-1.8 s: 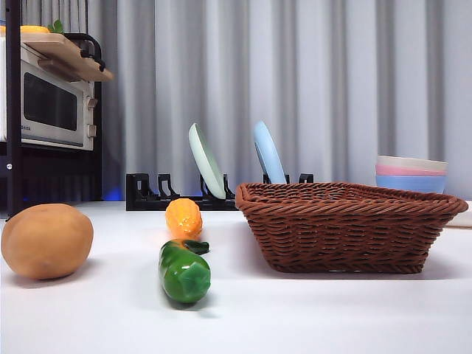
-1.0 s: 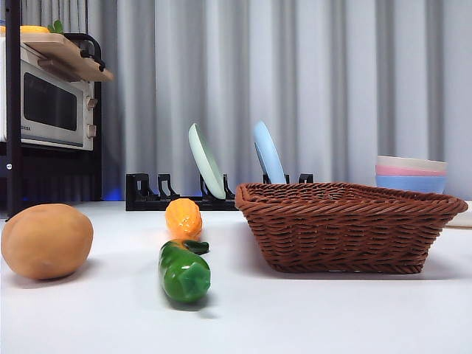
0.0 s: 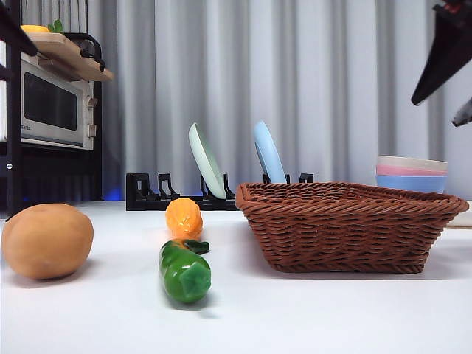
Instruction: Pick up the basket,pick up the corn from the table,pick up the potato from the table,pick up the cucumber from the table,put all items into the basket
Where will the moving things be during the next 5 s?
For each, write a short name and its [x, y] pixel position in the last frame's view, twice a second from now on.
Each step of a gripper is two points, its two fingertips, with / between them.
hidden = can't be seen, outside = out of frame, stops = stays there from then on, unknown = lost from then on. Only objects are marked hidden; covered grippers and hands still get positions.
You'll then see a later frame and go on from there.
brown wicker basket: [348, 225] [348, 225] [348, 225] [365, 178] [369, 109] [374, 53] [377, 65] [330, 99] [275, 108] [268, 101] [284, 103]
orange-yellow corn cob: [184, 219] [184, 219] [184, 219] [184, 219] [184, 219] [184, 219] [176, 168] [192, 55] [245, 42] [277, 80] [293, 93]
left gripper: [12, 77]/[36, 53] [5, 84]/[43, 45] [3, 88]/[43, 48] [38, 83]/[69, 39] [105, 153]/[145, 128] [162, 213]/[205, 206] [155, 160]/[188, 160] [170, 50]/[203, 50] [219, 39]/[257, 36] outside outside
right gripper: [414, 103]/[454, 124] [381, 139]/[433, 157] [375, 204]/[403, 206] [385, 144]/[402, 141] [407, 68]/[423, 66] [427, 7]/[442, 5] [426, 21]/[441, 19] [370, 64]/[385, 61] [316, 78]/[330, 75] [311, 71]/[325, 70] [323, 75]/[337, 73]

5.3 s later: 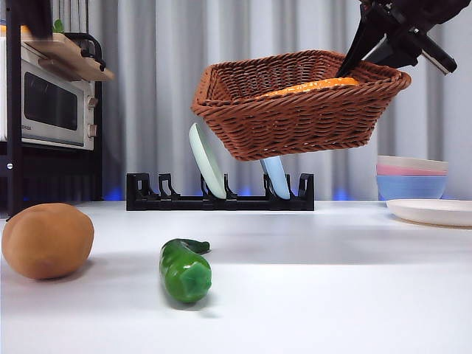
brown wicker basket: [299, 105] [297, 103] [299, 104] [277, 105] [218, 105] [222, 107] [246, 110] [341, 115] [362, 111] [363, 111] [314, 108]
orange-yellow corn cob: [304, 97] [304, 95] [305, 96] [286, 96] [236, 96] [240, 94] [265, 93] [346, 107] [367, 104] [367, 104] [323, 98]
tan potato: [47, 241] [47, 241] [55, 172] [68, 56] hidden [174, 36] [207, 88] [309, 104] [330, 101] [330, 101] [278, 93]
glossy green cucumber: [184, 271] [184, 271] [184, 271] [184, 271] [184, 271] [184, 271] [184, 271] [184, 271] [184, 271] [139, 207] hidden
left gripper: [0, 55]/[46, 40] [10, 195]/[97, 184] [18, 174]/[108, 170] [29, 48]/[119, 44] outside [127, 17]/[205, 0] [157, 27]/[210, 0] [70, 87]/[153, 43] [142, 270]/[232, 251] [143, 221]/[182, 215] outside
right gripper: [336, 77]/[350, 75] [333, 76]/[347, 74] [334, 77]/[348, 75] [319, 72]/[334, 71] [277, 59]/[295, 59] [279, 59]/[297, 59] [294, 65]/[311, 65] [380, 84]/[394, 82] [397, 84]/[411, 82] [397, 84]/[411, 82] [352, 75]/[367, 74]

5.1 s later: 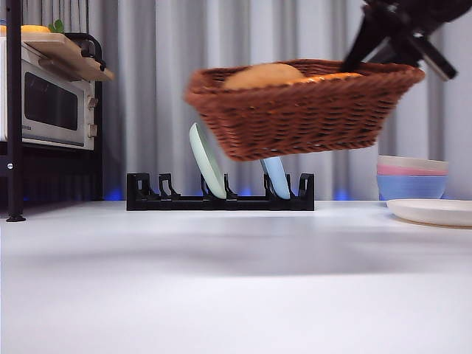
brown wicker basket: [301, 108] [258, 104] [267, 150] [268, 191] [264, 226] stops
orange-yellow corn cob: [311, 96] [273, 88] [275, 136] [274, 178] [271, 214] stops
tan potato: [264, 91] [219, 81] [239, 133] [244, 174] [242, 208] stops
left gripper: outside [185, 36]/[218, 29] [162, 42]/[219, 33] [145, 26]/[195, 19] [131, 6]/[164, 3] outside [0, 57]/[25, 40] [0, 70]/[11, 49] outside outside outside
right gripper: [340, 73]/[355, 72] [300, 62]/[317, 62] [311, 112]/[328, 111] [316, 123]/[351, 131] [317, 121]/[375, 140] [378, 51]/[420, 67] [433, 17]/[471, 34] [448, 20]/[471, 38] stops

